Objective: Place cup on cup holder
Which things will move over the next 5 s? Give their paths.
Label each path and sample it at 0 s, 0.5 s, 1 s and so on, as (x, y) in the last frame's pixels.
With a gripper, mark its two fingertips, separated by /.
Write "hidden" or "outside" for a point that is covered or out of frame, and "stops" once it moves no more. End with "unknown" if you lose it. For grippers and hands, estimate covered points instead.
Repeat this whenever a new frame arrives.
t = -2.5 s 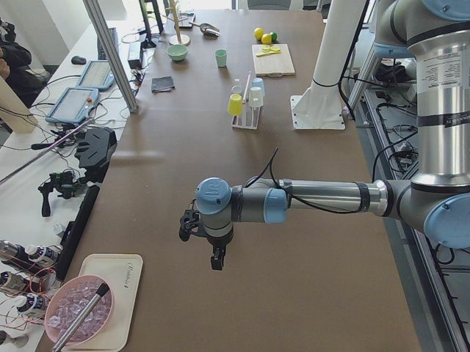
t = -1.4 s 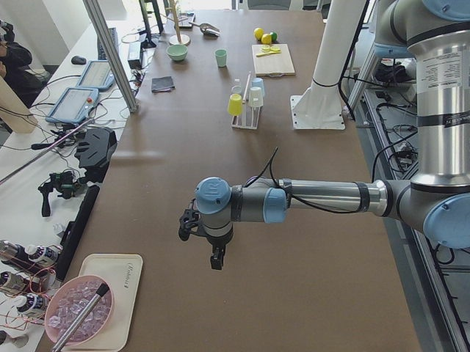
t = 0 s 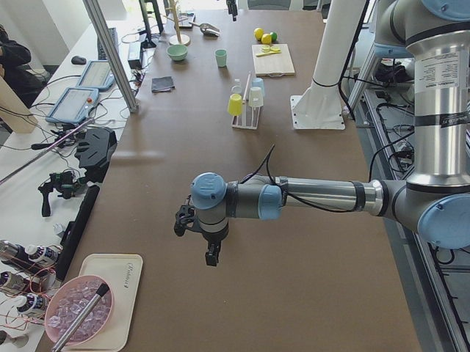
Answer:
robot's left gripper: (215, 261)/(221, 235) (209, 252)/(215, 226) (191, 225)/(198, 201) (181, 207)/(189, 186) (183, 199)/(192, 180) (187, 192)/(195, 176) (194, 195)/(201, 179) (197, 202)/(204, 185) (201, 204)/(206, 187) (205, 205)/(209, 188) (210, 205)/(214, 188)
robot's right gripper: (235, 22)/(230, 15) (232, 31)/(226, 24) (225, 39)/(217, 32) (216, 49)/(207, 43) (220, 59)/(210, 54) (225, 63)/(214, 58) (228, 63)/(217, 59) (231, 62)/(219, 59) (231, 61)/(219, 58) (230, 60)/(220, 58) (227, 52)/(218, 50)

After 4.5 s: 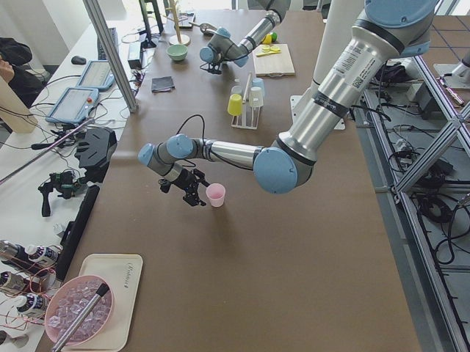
pink cup: (216, 195) (216, 195) (216, 195) (215, 191) (214, 188) (212, 184) (201, 179) (191, 174) (182, 167) (180, 159) (186, 154)
green cup: hidden hidden (216, 31) (212, 28) (209, 25) (206, 22) (208, 22) (209, 21) (212, 23) (218, 30) (232, 44)
robot's left gripper: (205, 205)/(209, 188) (210, 205)/(214, 188) (213, 207)/(218, 190) (214, 208)/(220, 192) (217, 204)/(221, 192) (211, 194)/(216, 181) (200, 185)/(207, 173) (191, 184)/(197, 172) (173, 176)/(184, 167) (169, 167)/(180, 159) (170, 161)/(180, 155)
robot's right gripper: (230, 60)/(220, 58) (227, 52)/(218, 50) (224, 34)/(215, 32) (223, 25)/(216, 22) (214, 24)/(206, 20) (210, 30)/(202, 26) (214, 30)/(207, 25) (218, 28)/(211, 25) (215, 31)/(206, 28) (219, 35)/(210, 34) (232, 48)/(221, 47)

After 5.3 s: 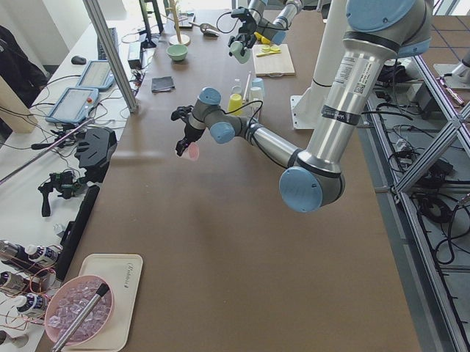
pink cup: (189, 151) (195, 127) (200, 103) (217, 87) (232, 77) (240, 77) (245, 79) (250, 81) (255, 83) stops
green cup: (240, 52) (235, 58) (231, 65) (229, 69) (233, 72) (235, 76) (236, 80) stops
robot's left gripper: (179, 155)/(188, 149) (187, 133)/(196, 126) (191, 108)/(201, 101) (210, 93)/(222, 86) (228, 80)/(240, 72) (239, 79)/(250, 72) (240, 82)/(250, 77) (240, 84)/(251, 78) (247, 85)/(257, 79) (249, 86)/(259, 80) (247, 89)/(257, 83)
robot's right gripper: (240, 56)/(230, 56) (238, 63)/(228, 62) (231, 70)/(221, 67) (230, 76)/(220, 73) (236, 80)/(226, 77) (239, 81)/(229, 78) (240, 81)/(228, 77) (242, 80)/(228, 76) (240, 79)/(227, 76) (234, 65)/(223, 61) (228, 59)/(221, 53)

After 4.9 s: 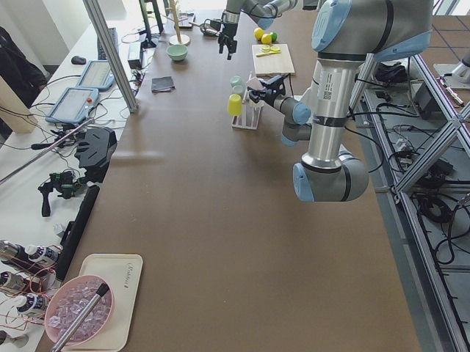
pink cup: (256, 86) (254, 87) (252, 88) (251, 91) (252, 98) (254, 105) hidden hidden hidden hidden (255, 108)
robot's left gripper: (247, 88)/(258, 82) (244, 89)/(254, 84) (243, 89)/(253, 83) (243, 92)/(253, 87) (243, 94)/(253, 88) (244, 88)/(258, 80) (235, 84)/(250, 77) (216, 96)/(230, 90) (188, 124)/(203, 116) (196, 191)/(206, 174) (238, 258)/(235, 232)
robot's right gripper: (228, 60)/(221, 54) (224, 46)/(221, 39) (229, 29)/(230, 23) (237, 14)/(238, 8) (238, 2)/outside outside (240, 2)/outside stops

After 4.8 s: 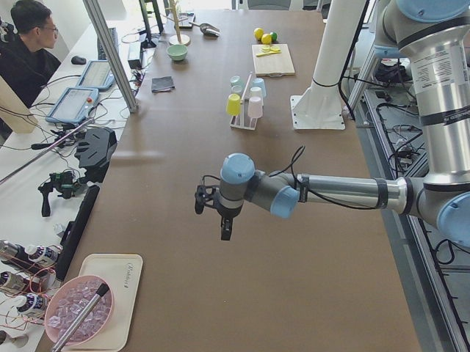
robot's left gripper: (223, 236)/(225, 213) (245, 273)/(240, 246) (234, 279)/(229, 252) (217, 268)/(212, 241) (214, 273)/(210, 246) stops
robot's right gripper: (241, 4)/outside (241, 5)/outside (241, 6)/(242, 0) (235, 7)/(235, 1) (231, 9)/(230, 2) (234, 10)/(234, 3) (241, 5)/outside (243, 4)/outside stops

